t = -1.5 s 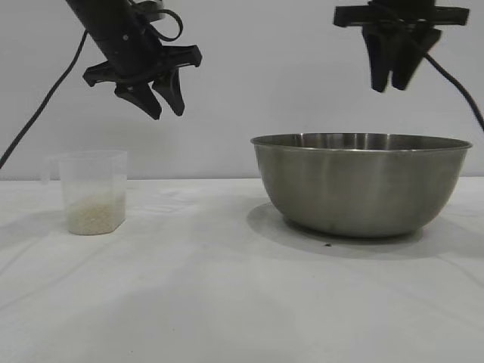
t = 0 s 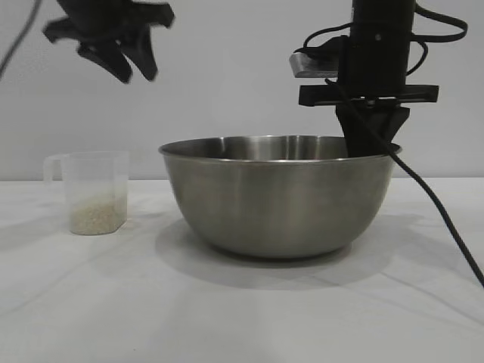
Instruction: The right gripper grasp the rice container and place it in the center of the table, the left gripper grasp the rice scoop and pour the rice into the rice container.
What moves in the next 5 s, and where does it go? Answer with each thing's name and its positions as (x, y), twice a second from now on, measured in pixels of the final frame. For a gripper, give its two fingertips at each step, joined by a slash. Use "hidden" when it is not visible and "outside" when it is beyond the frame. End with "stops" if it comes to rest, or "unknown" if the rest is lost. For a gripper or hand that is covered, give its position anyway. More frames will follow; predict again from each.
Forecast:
steel bowl: (279, 194) (252, 199) (232, 203) stops
clear plastic measuring cup: (92, 191) (92, 191) (92, 191) (92, 191) (92, 191) (92, 191) (92, 191) (99, 175) (110, 150) (126, 85) (156, 96)
left gripper: (127, 81)/(152, 79) (69, 109)/(84, 101) (28, 155)/(34, 142) (40, 181)/(47, 167) (53, 201)/(60, 185) (63, 206)/(57, 179) (76, 207)/(57, 173) (85, 188)/(71, 151) (95, 160)/(93, 118) (104, 99)/(126, 44) (187, 59)/(193, 45)
right gripper: (361, 168)/(373, 169) (340, 156)/(357, 154) (337, 112)/(363, 108) outside outside outside outside outside outside outside outside

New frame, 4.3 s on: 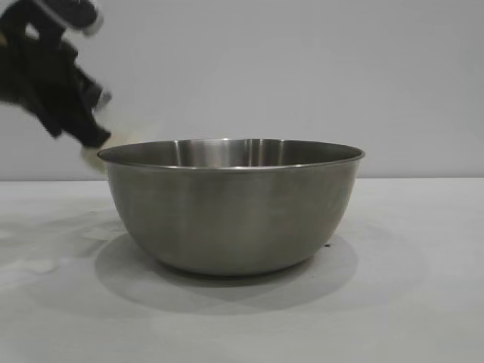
clear plastic measuring cup: (116, 133) (145, 90) (175, 93) (180, 82) (171, 68) (115, 111) (70, 186) (71, 190) (72, 195) stops
left gripper: (102, 142)/(107, 97) (156, 72)/(169, 42) (212, 56)/(217, 46) (209, 47)/(212, 35) (185, 30)/(181, 15) (100, 96)/(104, 83) (54, 171)/(60, 155) outside outside outside outside

